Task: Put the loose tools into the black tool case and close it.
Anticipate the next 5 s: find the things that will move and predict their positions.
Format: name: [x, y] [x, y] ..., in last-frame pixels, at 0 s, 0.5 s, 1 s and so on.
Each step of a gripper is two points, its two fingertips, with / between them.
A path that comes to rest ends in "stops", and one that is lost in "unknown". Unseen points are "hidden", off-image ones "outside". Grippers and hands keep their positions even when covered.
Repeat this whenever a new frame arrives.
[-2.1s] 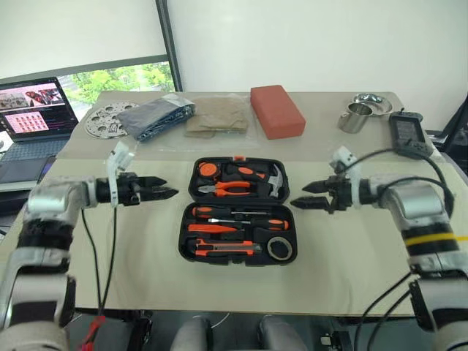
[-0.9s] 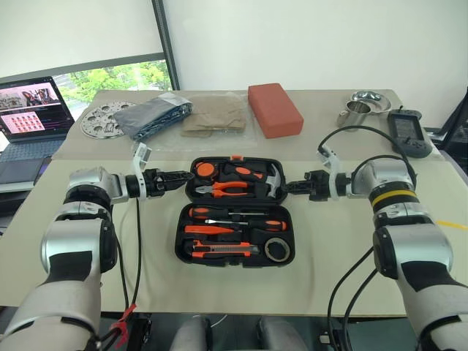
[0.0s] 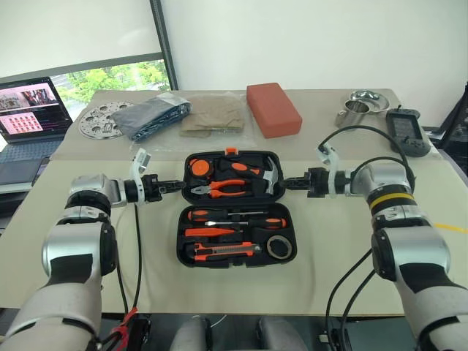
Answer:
black tool case: [236, 208] [230, 186] [230, 194] [229, 203] [231, 209] [232, 209] [229, 202] [231, 192] [233, 192] stops
left gripper: [183, 188]/[186, 184] [183, 173]/[186, 167] [174, 177]/[175, 182] [165, 180]/[164, 198] [156, 171]/[160, 196] [173, 152]/[188, 174] [207, 172]/[215, 191] [211, 177]/[217, 197] [214, 176]/[221, 197] [216, 177]/[224, 197] [218, 178]/[225, 199]
right gripper: [284, 185]/[279, 183] [280, 172]/[277, 169] [287, 181]/[284, 185] [294, 189]/[291, 201] [300, 204]/[298, 220] [289, 235]/[287, 250] [275, 218]/[269, 231] [277, 192]/[267, 202] [264, 209]/[252, 217] [257, 212]/[245, 221] [253, 211]/[243, 222]

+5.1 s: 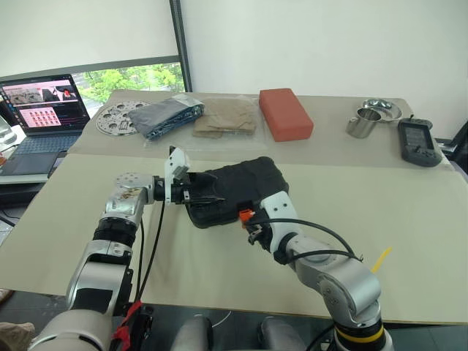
right gripper: [252, 211]/[243, 222] [250, 213]/[240, 225] [245, 214]/[227, 228] [244, 213]/[234, 237] [243, 212]/[235, 233] [242, 211]/[233, 224] [241, 210]/[235, 220] stops

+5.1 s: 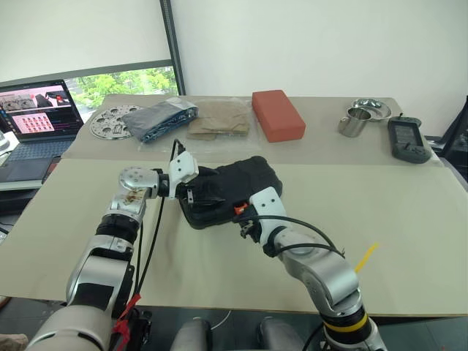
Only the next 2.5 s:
left gripper: [219, 173]/[225, 200] [220, 173]/[227, 200] [222, 173]/[228, 200] [217, 174]/[224, 202] [189, 184]/[201, 208] [173, 189]/[187, 211]
right gripper: [244, 209]/[238, 219] [243, 209]/[235, 219] [243, 209]/[234, 219] [251, 209]/[240, 221] [288, 211]/[272, 228] [309, 212]/[290, 232]

